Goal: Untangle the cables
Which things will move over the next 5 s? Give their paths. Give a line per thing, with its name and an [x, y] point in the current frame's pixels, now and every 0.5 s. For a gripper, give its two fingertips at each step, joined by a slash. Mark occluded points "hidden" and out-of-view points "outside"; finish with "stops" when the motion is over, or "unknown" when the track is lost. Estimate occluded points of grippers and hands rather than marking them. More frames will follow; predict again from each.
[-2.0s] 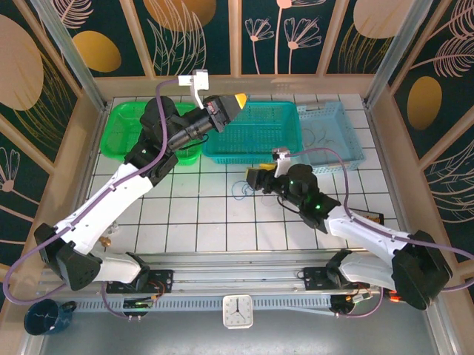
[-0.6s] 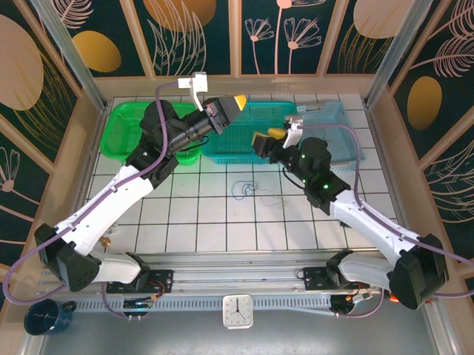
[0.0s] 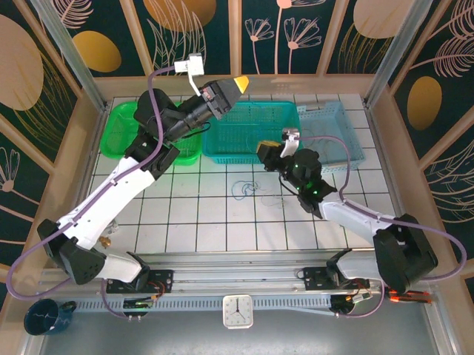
thin blue cable: [254, 121] [262, 115] [256, 108] [245, 128] [242, 132] stops
thin blue cable: [244, 189] [244, 189] [244, 189] [244, 189] [244, 189] [244, 189] [244, 189] [244, 187] [244, 182] stops
thin white cable: [270, 197] [270, 197] [270, 197] [270, 197] [270, 197] [270, 197] [269, 197] [268, 195] [265, 191] stops
robot's left gripper: [245, 78]/[245, 78] [244, 67]/[244, 67] [245, 66]/[245, 66] [247, 99]/[248, 99] [232, 102]/[254, 102] [218, 124]/[240, 125] [207, 159]/[227, 157] [205, 163]/[224, 159] [212, 165]/[228, 161] [230, 174]/[240, 171] [238, 179]/[245, 176]
robot's right gripper: [260, 143]/[264, 143] [264, 150]/[265, 150] [276, 148]/[277, 148] [277, 160]/[281, 160] [266, 172]/[273, 172] [259, 185]/[269, 185] [254, 185]/[262, 186] [255, 187]/[256, 187] [254, 174]/[255, 174] [256, 179]/[256, 179] [254, 179]/[254, 179]

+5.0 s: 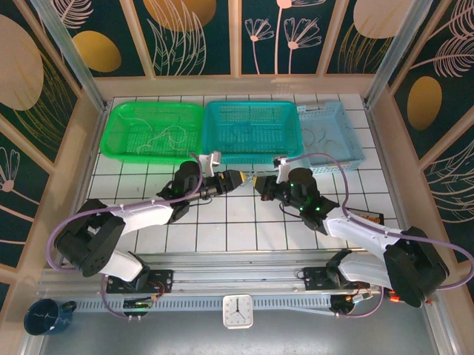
thin blue cable: [245, 179] [244, 179] [247, 180] [249, 169] [233, 146] [228, 134] [230, 135] [235, 143] [238, 146] [241, 147] [246, 146]
thin white cable: [263, 189] [260, 188] [263, 191] [274, 197] [275, 197] [274, 199] stops
robot's left gripper: [238, 179]/[245, 176] [242, 177]/[243, 177] [243, 172]/[243, 172] [236, 160]/[236, 160] [226, 143]/[226, 143] [217, 128]/[217, 128] [222, 130]/[222, 130] [227, 141]/[227, 141] [230, 146]/[230, 146] [232, 148]/[232, 148] [229, 151]/[232, 154]
robot's right gripper: [254, 179]/[254, 179] [252, 181]/[252, 181] [260, 186]/[260, 186] [275, 190]/[275, 190] [275, 193]/[275, 193] [274, 195]/[274, 195] [262, 189]/[270, 190] [260, 158]/[271, 158] [249, 150]/[259, 149] [245, 145]/[250, 145] [255, 134]/[255, 134]

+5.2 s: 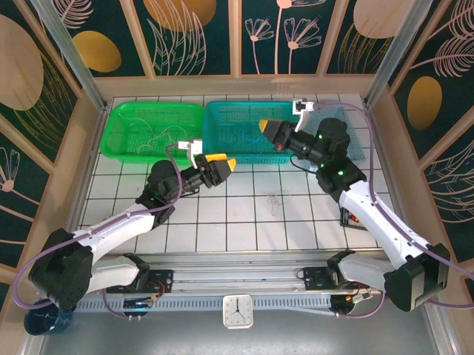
thin blue cable: [248, 145] [248, 145] [249, 146] [246, 146] [247, 145] [257, 144] [266, 145] [260, 141] [249, 137] [245, 139] [240, 141]
robot's left gripper: [226, 156]/[234, 160] [225, 157]/[237, 163] [227, 158]/[240, 164] [233, 155]/[240, 159] [236, 153]/[238, 154] [229, 163]/[229, 163] [214, 159]/[214, 159] [220, 141]/[220, 141] [226, 115]/[229, 115] [217, 112]/[239, 114] [211, 122]/[231, 123]
robot's right gripper: [261, 123]/[261, 123] [261, 123]/[261, 123] [259, 124]/[260, 124] [255, 127]/[256, 127] [255, 126]/[256, 126] [293, 110]/[293, 110] [330, 119]/[330, 119] [309, 122]/[310, 122] [279, 112]/[285, 117] [279, 115]/[288, 121] [270, 181]/[283, 183]

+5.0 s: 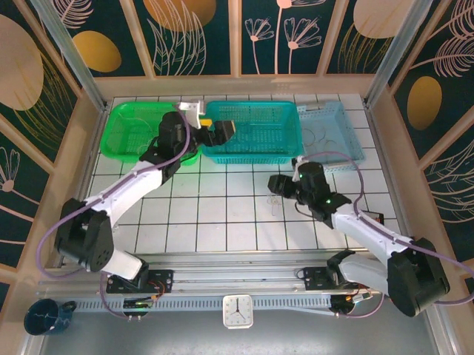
thin white cable: [276, 202] [275, 198] [274, 195] [266, 186] [254, 172] [252, 171] [251, 171] [249, 171] [247, 169] [238, 169] [226, 170]
robot's left gripper: [211, 122]/[231, 122] [207, 148]/[225, 146] [209, 152]/[225, 150] [227, 165]/[238, 163] [233, 169]/[240, 168] [236, 172]/[243, 172] [239, 169]/[245, 169] [239, 167]/[245, 168] [242, 165]/[242, 165] [231, 155]/[231, 155] [227, 146]/[227, 146]
robot's right gripper: [271, 180]/[283, 182] [269, 199]/[279, 200] [271, 196]/[271, 196] [265, 175]/[265, 175] [259, 168]/[259, 168] [256, 166]/[257, 166] [255, 167]/[255, 167] [253, 168]/[253, 168] [254, 167]/[254, 167] [262, 175]/[266, 176] [265, 179]/[269, 181]

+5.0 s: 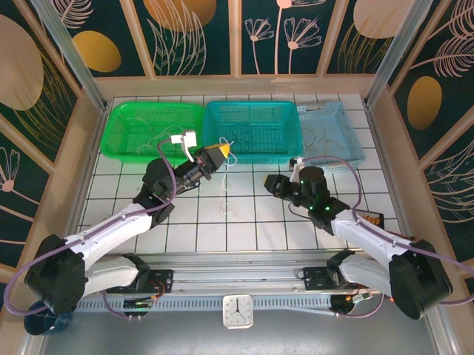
thin white cable: [226, 170] [230, 166] [233, 162] [233, 161] [232, 160] [230, 157] [224, 152] [218, 146] [219, 146] [221, 147] [199, 122]
robot's left gripper: [227, 146]/[227, 146] [229, 139]/[229, 139] [229, 137]/[229, 137] [229, 135]/[229, 135] [229, 135]/[229, 135] [224, 127]/[224, 127] [180, 111]/[180, 111] [157, 114]/[157, 114] [146, 116]/[146, 116] [144, 111]/[144, 111] [132, 68]/[132, 68]
robot's right gripper: [265, 179]/[269, 181] [255, 181]/[263, 183] [240, 192]/[248, 193] [237, 193]/[243, 194] [239, 194]/[240, 194] [243, 196]/[243, 196] [262, 192]/[262, 192] [294, 182]/[294, 182] [310, 183]/[310, 183] [308, 183]/[308, 183] [292, 175]/[298, 180]

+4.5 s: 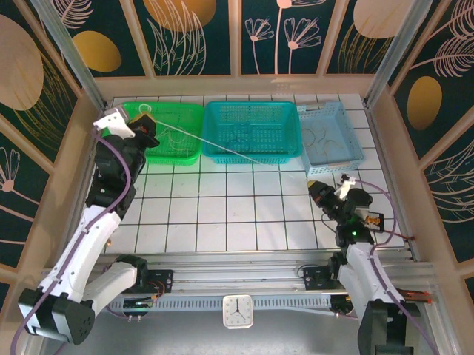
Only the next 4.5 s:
thin white cable: [221, 147] [197, 120] [174, 94] [152, 81] [140, 104] [147, 120] [152, 133] stops
robot's left gripper: [145, 113]/[145, 113] [133, 72]/[133, 72] [106, 29]/[106, 29] [109, 14]/[109, 14] [119, 52]/[119, 52] [117, 71]/[147, 65] [120, 119]/[148, 112] [114, 167]/[141, 158] [122, 170]/[149, 163] [128, 163]/[154, 159]
robot's right gripper: [309, 183]/[310, 183] [292, 177]/[298, 182] [293, 157]/[301, 163] [294, 154]/[303, 160] [299, 151]/[309, 157] [299, 151]/[309, 157] [307, 144]/[327, 152] [322, 159]/[347, 167] [320, 163]/[345, 168] [319, 159]/[343, 162]

